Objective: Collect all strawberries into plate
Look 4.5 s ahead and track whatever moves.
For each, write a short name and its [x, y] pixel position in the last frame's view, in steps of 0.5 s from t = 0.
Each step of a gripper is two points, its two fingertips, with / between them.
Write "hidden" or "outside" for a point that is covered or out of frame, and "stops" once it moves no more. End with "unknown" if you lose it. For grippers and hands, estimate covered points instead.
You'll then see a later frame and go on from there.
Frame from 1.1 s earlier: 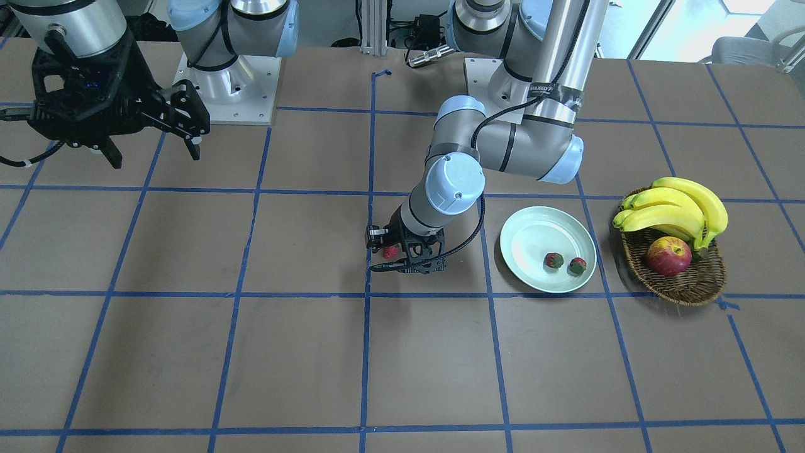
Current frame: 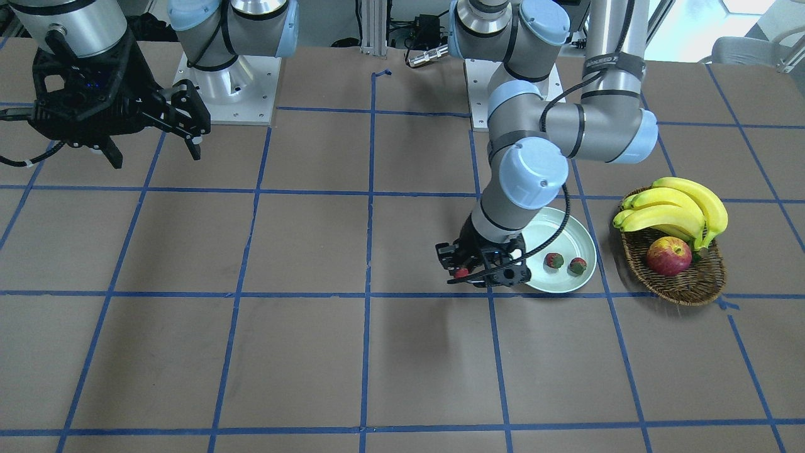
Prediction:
red strawberry: [463, 272] [544, 267] [541, 258] [524, 245] [513, 238] stops
robot's left gripper: [466, 269]/[451, 271] [553, 263]/[539, 264] [554, 254]/[539, 256] [571, 253]/[532, 257] [603, 231]/[555, 235] [620, 192]/[566, 194] [589, 169]/[532, 173] [583, 166]/[524, 165] [588, 163]/[529, 161] [603, 155]/[543, 154]

